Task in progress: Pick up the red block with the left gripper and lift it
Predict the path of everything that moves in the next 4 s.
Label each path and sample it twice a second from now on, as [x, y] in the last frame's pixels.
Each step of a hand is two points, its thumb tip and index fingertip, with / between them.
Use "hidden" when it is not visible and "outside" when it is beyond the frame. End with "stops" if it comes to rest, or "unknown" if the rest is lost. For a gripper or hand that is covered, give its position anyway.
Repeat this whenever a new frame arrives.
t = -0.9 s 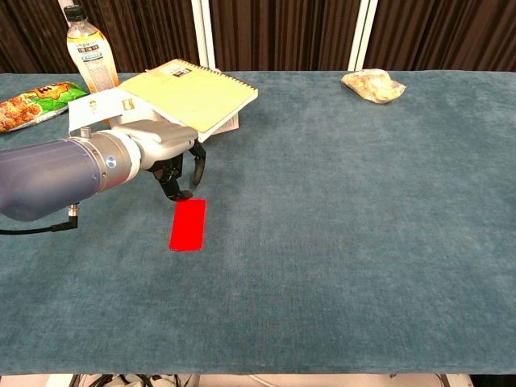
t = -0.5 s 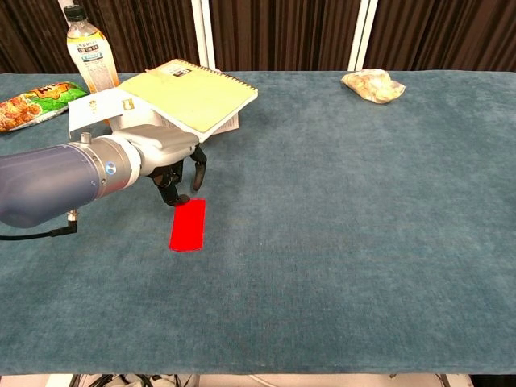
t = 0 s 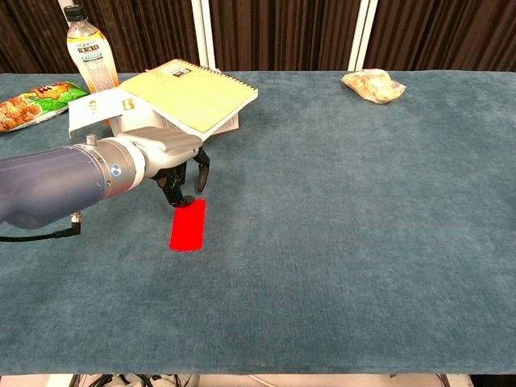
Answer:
flat red strip: [188, 225] [188, 225] [188, 225] [188, 225] [188, 225] [187, 227] [203, 180] [237, 120] [255, 77]
black-fingered robot hand: [192, 199]/[200, 190] [196, 207]/[202, 197] [195, 209]/[201, 199] [197, 210]/[202, 201] [198, 208]/[201, 203] [198, 214]/[202, 210] [198, 159]/[204, 152] [229, 91]/[236, 82] [252, 47]/[260, 35]

